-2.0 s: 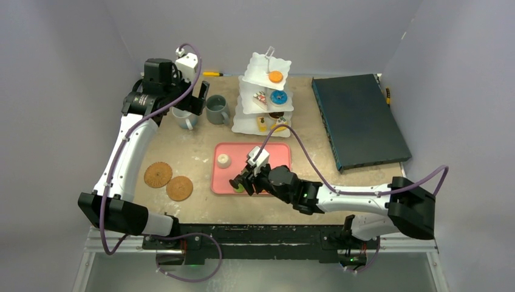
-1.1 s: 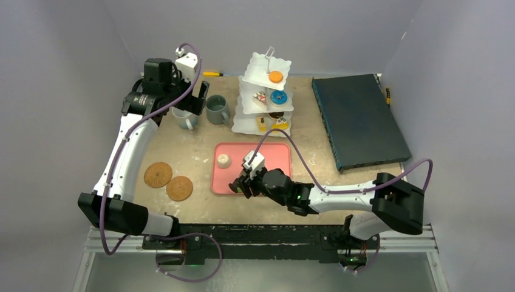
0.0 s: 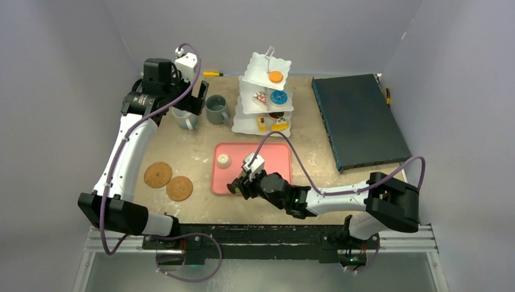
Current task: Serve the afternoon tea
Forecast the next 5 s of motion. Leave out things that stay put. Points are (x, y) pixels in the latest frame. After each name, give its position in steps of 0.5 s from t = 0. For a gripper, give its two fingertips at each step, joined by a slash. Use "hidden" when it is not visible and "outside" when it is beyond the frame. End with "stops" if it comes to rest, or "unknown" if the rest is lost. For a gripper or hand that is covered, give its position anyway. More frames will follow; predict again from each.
green macaron: (238, 190) (239, 190) hidden hidden (247, 82) hidden hidden (253, 76) stops
black-tipped metal tongs: (239, 177) (239, 174) (240, 167) (242, 143) (248, 88) (254, 63) (257, 58) (257, 59) (262, 62) (266, 88) (244, 134)
robot's right gripper: (236, 181)/(246, 172) (235, 179)/(244, 171) (238, 173)/(247, 164) (237, 160)/(246, 153) (245, 85)/(255, 79) (250, 67)/(260, 61) (253, 61)/(263, 57) (251, 63)/(265, 57) (254, 65)/(268, 58) (259, 92)/(271, 82) (237, 141)/(246, 130)

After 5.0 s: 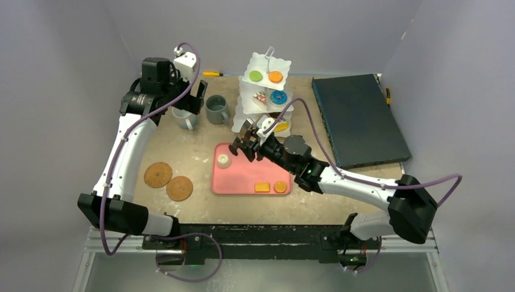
white cream pastry: (224, 161) (224, 161) (224, 161) hidden hidden hidden hidden hidden (249, 125) stops
black-tipped metal tongs: (242, 137) (230, 149) (225, 149) (235, 134) (245, 118) (249, 115) (250, 117) (252, 118) (256, 129) (263, 145) (266, 163)
robot's right gripper: (236, 142)/(245, 131) (225, 154)/(234, 143) (220, 155)/(229, 144) (220, 151)/(226, 144) (242, 115)/(250, 109) (245, 117)/(252, 112) (246, 119)/(253, 115) (245, 119)/(256, 113) (249, 124)/(260, 117) (258, 142)/(269, 135) (260, 170)/(270, 163)

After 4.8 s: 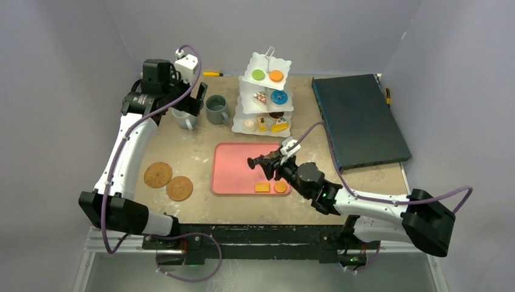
black-tipped metal tongs: (266, 160) (268, 169) (270, 176) (271, 177) (270, 176) (259, 173) (257, 172) (259, 173) (257, 173) (257, 175) (257, 179)
robot's right gripper: (259, 159)/(269, 152) (260, 178)/(271, 171) (263, 177)/(276, 172) (264, 176)/(278, 171) (264, 179)/(278, 174) (254, 177)/(266, 171) (249, 173)/(262, 167) (254, 178)/(267, 172) (252, 177)/(265, 172) (251, 180)/(265, 174) (250, 183)/(264, 178)

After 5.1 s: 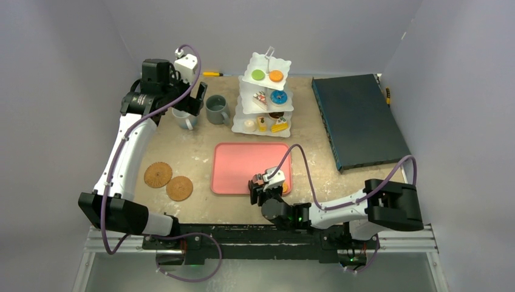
rectangular orange biscuit: hidden hidden (272, 106) (278, 74) (292, 56) (288, 58) hidden hidden (278, 64) stops
black-tipped metal tongs: (257, 181) (261, 178) (270, 125) (278, 79) (290, 60) (286, 57) (283, 59) (290, 58) (295, 62) (289, 104) (283, 140)
robot's right gripper: (250, 184)/(264, 179) (255, 179)/(267, 174) (266, 129)/(279, 126) (275, 73)/(289, 70) (289, 57)/(302, 54) (282, 53)/(294, 50) (277, 58)/(289, 53) (275, 58)/(291, 52) (292, 56)/(311, 49) (295, 98)/(305, 97) (281, 137)/(287, 142)

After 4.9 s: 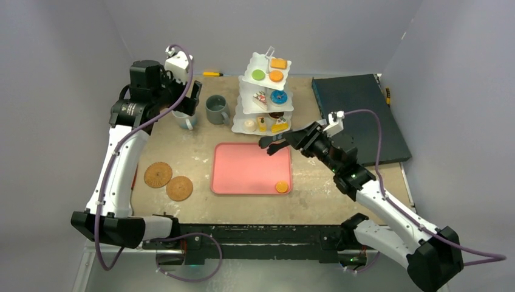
round orange cookie: (282, 187) (282, 187) (282, 187) (282, 187) (282, 187) (282, 187) (282, 187) hidden hidden (320, 190) hidden
black-tipped metal tongs: (284, 140) (275, 144) (267, 149) (262, 153) (262, 154) (262, 154) (262, 153) (271, 152) (285, 152) (297, 153) (298, 153)
pink tray: (252, 169) (252, 169) (252, 169) (252, 169) (252, 169) (252, 169) (253, 169) (261, 169) (275, 169) (288, 170) (290, 170)
robot's left gripper: (173, 89)/(198, 101) (173, 89)/(198, 101) (172, 89)/(198, 100) (172, 89)/(198, 100) (171, 89)/(196, 101) (167, 86)/(193, 98) (166, 86)/(193, 97) (166, 87)/(193, 98) (166, 87)/(192, 99) (166, 88)/(192, 99) (140, 98)/(165, 105)
robot's right gripper: (283, 134)/(290, 138) (272, 155)/(278, 162) (266, 154)/(274, 167) (251, 152)/(264, 162) (199, 162)/(216, 156) (199, 167)/(210, 161) (206, 164)/(212, 162) (214, 160)/(222, 158) (230, 161)/(235, 160) (243, 155)/(251, 153) (174, 178)/(187, 163)

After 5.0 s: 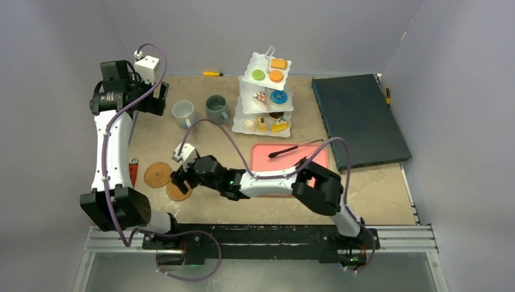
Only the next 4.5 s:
round woven coaster: (179, 188) (192, 183) (207, 177) (234, 174) (227, 172) (221, 171) stops
round woven coaster: (158, 174) (158, 174) (158, 174) (158, 174) (156, 170) (156, 169) (156, 169) (158, 167) (164, 163) (173, 157)
robot's left gripper: (140, 99)/(165, 106) (125, 136)/(146, 143) (132, 161)/(148, 173) (141, 172)/(153, 187) (153, 167)/(162, 181) (170, 164)/(178, 176) (140, 148)/(149, 161) (141, 166)/(145, 178) (145, 163)/(148, 174) (158, 160)/(160, 167)
robot's right gripper: (173, 181)/(184, 165) (176, 205)/(182, 191) (204, 185)/(210, 177) (233, 182)/(239, 177) (226, 181)/(231, 176) (216, 179)/(222, 173) (216, 177)/(226, 167) (219, 176)/(230, 166) (240, 169)/(251, 164) (250, 168)/(257, 166)

